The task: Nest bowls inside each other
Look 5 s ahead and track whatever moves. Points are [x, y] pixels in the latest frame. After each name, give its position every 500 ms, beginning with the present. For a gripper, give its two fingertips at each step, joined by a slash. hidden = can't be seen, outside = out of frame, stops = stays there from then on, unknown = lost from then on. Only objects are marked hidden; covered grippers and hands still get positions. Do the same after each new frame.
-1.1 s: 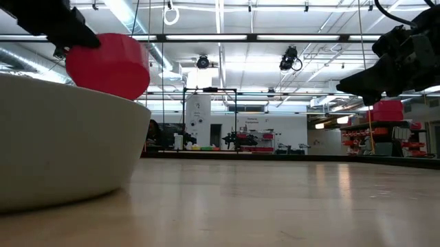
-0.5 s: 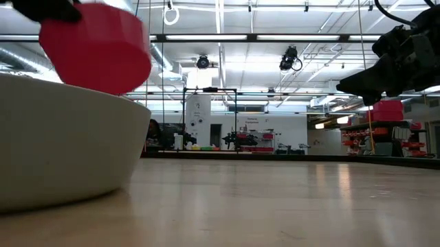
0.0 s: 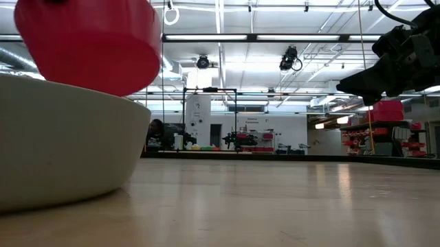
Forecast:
red bowl: [88, 37] [72, 52] [55, 67] [51, 71] [50, 87] [52, 117] [52, 124] stops
robot's left gripper: outside outside outside outside outside [23, 68]/outside [103, 24]/[67, 2] outside outside outside [18, 4]/outside

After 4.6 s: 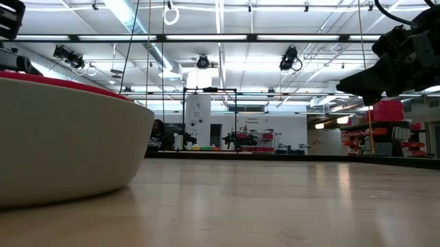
robot's left gripper: outside [38, 14]/outside [91, 44]/[63, 23] [107, 56]/[87, 38] [108, 65]/[87, 48] [108, 66]/[87, 49] [115, 72]/[101, 57] [116, 69]/[102, 57] stops
robot's right gripper: [338, 86]/[335, 89] [338, 85]/[335, 89] [338, 85]/[335, 89] [337, 86]/[334, 88] [336, 75]/[333, 78] [343, 66]/[339, 70] [337, 76]/[335, 79] stops

